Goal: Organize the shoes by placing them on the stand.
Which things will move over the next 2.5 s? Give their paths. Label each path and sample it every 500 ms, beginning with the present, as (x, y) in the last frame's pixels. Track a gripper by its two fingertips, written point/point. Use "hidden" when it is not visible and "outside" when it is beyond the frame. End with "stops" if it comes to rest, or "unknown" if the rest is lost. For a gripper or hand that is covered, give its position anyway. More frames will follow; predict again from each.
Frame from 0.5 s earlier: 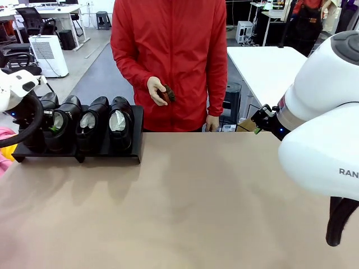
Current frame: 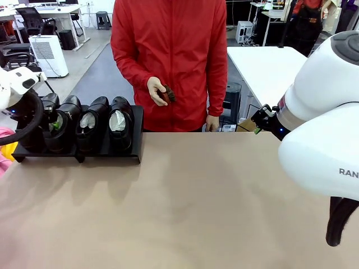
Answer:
robot's left gripper: (57, 125)/(46, 126) (52, 119)/(40, 120) (48, 116)/(36, 116) stops

